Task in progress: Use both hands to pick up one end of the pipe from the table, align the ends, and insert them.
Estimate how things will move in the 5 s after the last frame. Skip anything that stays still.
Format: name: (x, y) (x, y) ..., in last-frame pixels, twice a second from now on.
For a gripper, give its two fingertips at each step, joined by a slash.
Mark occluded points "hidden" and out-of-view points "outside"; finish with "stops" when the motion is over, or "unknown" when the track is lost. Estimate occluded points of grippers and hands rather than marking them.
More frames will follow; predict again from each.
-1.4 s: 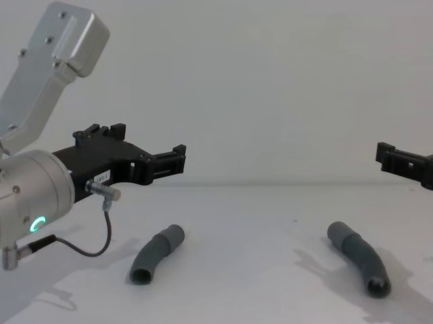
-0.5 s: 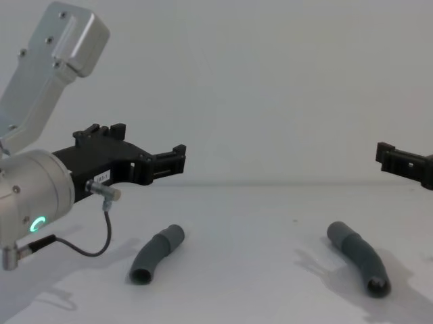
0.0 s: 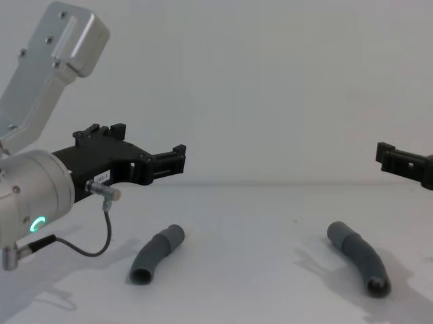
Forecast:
gray corrugated pipe with white connector: (158, 252) (158, 252) (158, 252) (158, 252) (158, 252) (158, 252) (158, 252) (158, 252) (159, 253) (160, 254) (166, 234)
robot's left gripper: (123, 127)/(180, 150) (123, 127)/(180, 150) (133, 138)/(189, 158) (140, 174)/(196, 189) (137, 195)/(193, 211) (131, 203)/(188, 219) (130, 224)/(185, 238) (134, 232)/(187, 246) (151, 241)/(181, 249) (157, 245)/(175, 250) (161, 226)/(179, 231)

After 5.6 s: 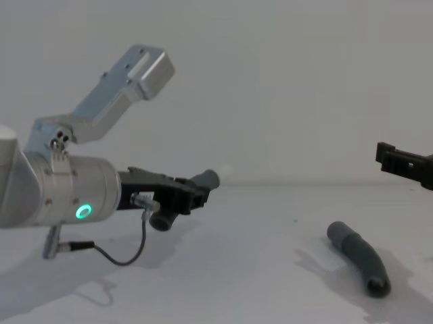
gray corrugated pipe with white connector: (187, 196) (204, 180) (199, 183) (181, 187) (159, 191) (155, 197) (159, 201) stops
robot's left gripper: (186, 184)/(202, 192) (205, 171)/(218, 180) (210, 174)/(219, 185) (193, 183)/(195, 194) (169, 187)/(167, 198) (168, 192)/(166, 204) (171, 194)/(170, 207) stops
robot's right gripper: (378, 148)/outside (378, 148)/outside (378, 148)/outside (378, 148)/outside (378, 148)/outside (378, 148)/outside (369, 146)/(430, 137) (351, 173)/(412, 161) (343, 218)/(402, 199) (336, 225)/(395, 209) (334, 231)/(393, 218)

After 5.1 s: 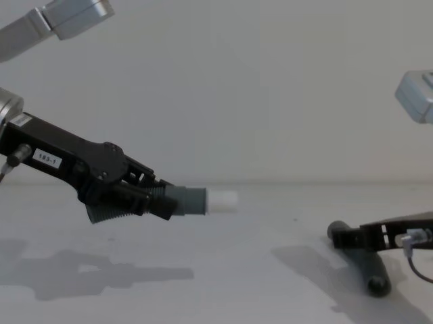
gray corrugated pipe with open socket: (361, 257) (361, 257) (359, 258) (355, 250) (349, 235) (335, 193) (324, 156) (321, 132) (338, 135) (370, 164) (385, 192)
robot's right gripper: (334, 235)/(393, 221) (336, 248)/(393, 234) (340, 255)/(373, 245) (350, 268)/(363, 263) (344, 244)/(357, 239) (331, 196)/(343, 190) (321, 156)/(331, 148) (319, 136)/(327, 125) (339, 139)/(343, 124) (379, 175)/(378, 156) (388, 198)/(385, 179)

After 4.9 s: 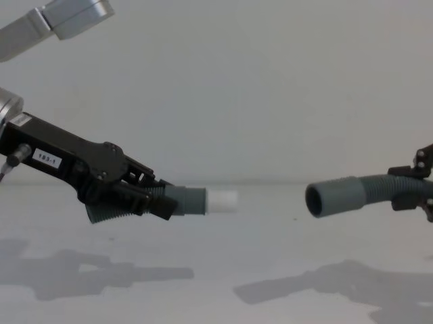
gray corrugated pipe with white connector: (160, 202) (160, 202) (160, 202) (161, 201) (163, 199) (165, 197) (172, 197) (181, 197) (189, 198) (197, 199) (200, 202)
gray corrugated pipe with open socket: (387, 192) (377, 194) (369, 199) (360, 199) (355, 199) (351, 199) (349, 197) (347, 198) stops
robot's left gripper: (173, 196)/(172, 208) (173, 196)/(172, 208) (173, 196)/(172, 208) (173, 196)/(172, 208) (173, 195)/(172, 207) (176, 190)/(176, 201) (183, 190)/(183, 201) (192, 189)/(193, 201) (199, 190)/(200, 202) (205, 193)/(206, 205) (208, 195)/(209, 207)
robot's right gripper: (390, 197)/(387, 178) (378, 198)/(375, 180) (369, 204)/(366, 187) (358, 203)/(356, 186) (349, 203)/(349, 186) (349, 203)/(348, 187) (348, 201)/(348, 184) (346, 202)/(346, 186) (344, 202)/(344, 185) stops

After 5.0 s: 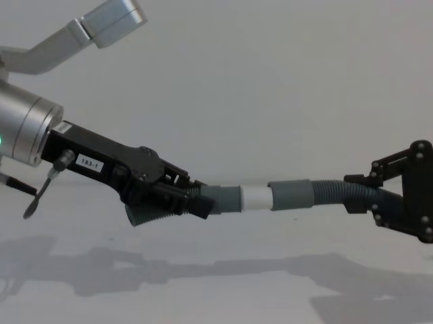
gray corrugated pipe with open socket: (346, 196) (347, 196) (348, 196) (349, 198) (353, 200) (352, 200) (352, 202) (356, 200) (354, 199) (352, 199) (349, 199)
robot's right gripper: (343, 200)/(343, 184) (345, 200)/(345, 184) (346, 200)/(346, 184) (348, 203)/(348, 186) (353, 205)/(353, 189) (350, 204)/(350, 188) (350, 207)/(350, 191) (355, 205)/(355, 189) (354, 204)/(354, 188) (350, 205)/(349, 189) (348, 201)/(348, 185)

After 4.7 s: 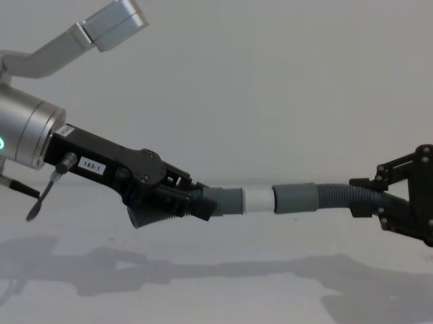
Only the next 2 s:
gray corrugated pipe with open socket: (350, 199) (349, 199) (347, 199) (342, 199) (334, 199)
robot's right gripper: (348, 204)/(348, 188) (347, 199)/(347, 183) (346, 201)/(346, 185) (344, 205)/(344, 189) (334, 205)/(333, 188)

